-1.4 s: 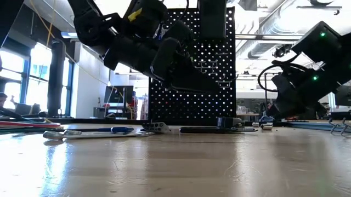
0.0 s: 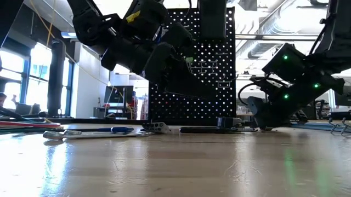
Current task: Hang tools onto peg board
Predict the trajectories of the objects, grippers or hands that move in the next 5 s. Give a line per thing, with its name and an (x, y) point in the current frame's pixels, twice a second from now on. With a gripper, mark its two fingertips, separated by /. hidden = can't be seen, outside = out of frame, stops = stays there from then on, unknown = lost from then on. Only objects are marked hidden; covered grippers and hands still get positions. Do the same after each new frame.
robot's left gripper: (214, 96)/(214, 95) (213, 98)/(213, 97) (213, 98)/(213, 97) (213, 98)/(213, 97) (212, 99)/(213, 97) (212, 100)/(212, 99) (211, 101)/(211, 100) (211, 102)/(210, 101) (210, 102)/(210, 101) (213, 97)/(213, 95) (220, 84)/(220, 81)
robot's right gripper: (253, 131)/(261, 132) (253, 133)/(256, 134) (242, 122)/(245, 124) (232, 56)/(233, 61) outside outside outside outside outside outside outside

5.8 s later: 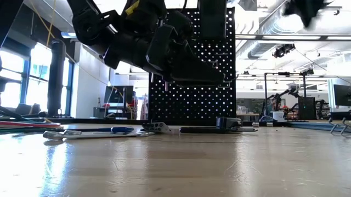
chrome socket: hidden hidden hidden hidden (345, 137) (343, 137) (345, 138) hidden hidden hidden (183, 132)
robot's left gripper: (222, 80)/(222, 77) (222, 80)/(221, 77) (229, 98)/(230, 96) (240, 107)/(241, 105) (240, 108)/(240, 106) (239, 110)/(239, 109) (237, 113)/(237, 113) (236, 118)/(236, 118) (241, 119)/(238, 117) (224, 144)/(223, 148) (222, 107)/(220, 109)
robot's right gripper: (315, 16)/(308, 25) outside outside outside outside outside (286, 118)/(284, 116) outside (290, 140)/(288, 140) (301, 143)/(298, 143) (304, 143)/(301, 143)

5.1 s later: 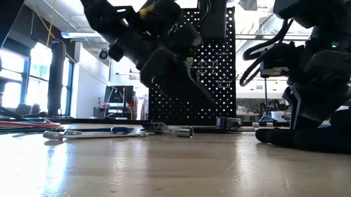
chrome socket: (183, 132) (184, 132) (198, 132) (205, 132) hidden hidden hidden hidden hidden hidden hidden
robot's left gripper: (215, 105)/(212, 105) (185, 132)/(178, 136) (188, 139)/(185, 142) (197, 133)/(194, 138) (211, 135)/(212, 137) (213, 153)/(213, 154) (213, 125)/(213, 126) (216, 57)/(217, 56) outside outside outside
robot's right gripper: (304, 143)/(301, 143) (303, 143)/(299, 142) (302, 143)/(298, 142) (301, 142)/(296, 141) (301, 142)/(296, 141) (302, 143)/(297, 142) (303, 143)/(298, 142) (302, 143)/(297, 142) (295, 140)/(291, 139) (288, 138)/(285, 137) (282, 135)/(279, 134)

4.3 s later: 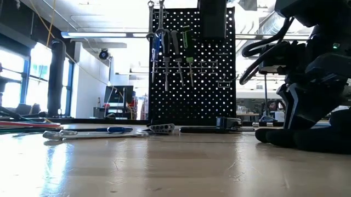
robot's right gripper: (290, 139)/(287, 138) (283, 136)/(280, 135) (276, 132)/(274, 132) (272, 130)/(270, 130) (268, 128)/(266, 128) (251, 80)/(251, 81) (294, 70)/(294, 71) (298, 81)/(297, 82) outside outside outside

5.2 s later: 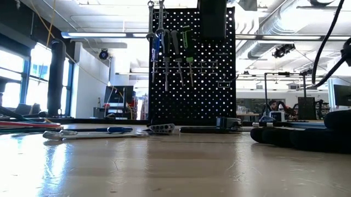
robot's left gripper: outside outside outside outside outside outside outside outside (137, 16)/(127, 8) (172, 59)/(168, 55) (194, 106)/(194, 106)
robot's right gripper: outside outside outside outside outside outside outside outside (341, 137)/(344, 136) (289, 132)/(292, 132) (258, 129)/(262, 131)

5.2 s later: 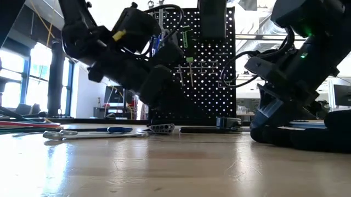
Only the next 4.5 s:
chrome socket: hidden (240, 113) (217, 91) hidden hidden hidden hidden hidden hidden hidden
robot's left gripper: (203, 115)/(204, 115) (211, 96)/(214, 99) (209, 89)/(215, 95) (207, 81)/(216, 85) (208, 82)/(214, 84) (209, 82)/(213, 84) (210, 81)/(214, 83) (207, 74)/(210, 77) outside outside
robot's right gripper: (255, 130)/(259, 132) (232, 113)/(236, 115) (208, 91)/(212, 95) (202, 83)/(205, 87) (201, 82)/(204, 86) (201, 82)/(204, 86) (203, 74)/(208, 80) (230, 53)/(234, 61) (253, 85)/(258, 88) (248, 88)/(252, 90)

